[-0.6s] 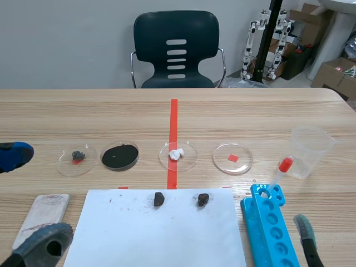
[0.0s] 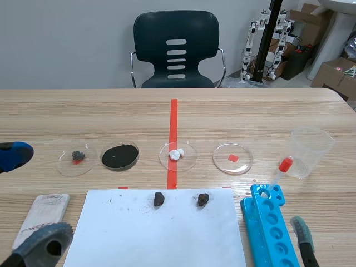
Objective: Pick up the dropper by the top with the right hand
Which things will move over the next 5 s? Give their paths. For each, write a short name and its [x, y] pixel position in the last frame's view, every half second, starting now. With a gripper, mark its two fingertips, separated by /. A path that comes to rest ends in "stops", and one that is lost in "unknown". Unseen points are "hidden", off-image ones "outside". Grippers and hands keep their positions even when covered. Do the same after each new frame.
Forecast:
robot's right gripper: [305, 224]/outside [312, 225]/outside [306, 223]/outside [292, 199]/outside [276, 184]/[330, 151] [262, 181]/[313, 148] [268, 178]/[307, 153] [272, 177]/[303, 157] [277, 174]/[299, 160] [283, 170]/[293, 164] [287, 168]/[289, 166]

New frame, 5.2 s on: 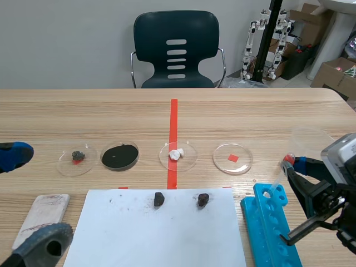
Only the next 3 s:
clear dropper with red top: [281, 174] [280, 175] [291, 165] [313, 146] [322, 147] [329, 148] [329, 148]
robot's right gripper: [287, 168]/[289, 166] [287, 168]/[289, 167] [300, 160]/[303, 159] [325, 139]/[328, 138] [347, 139]/[350, 138] stops

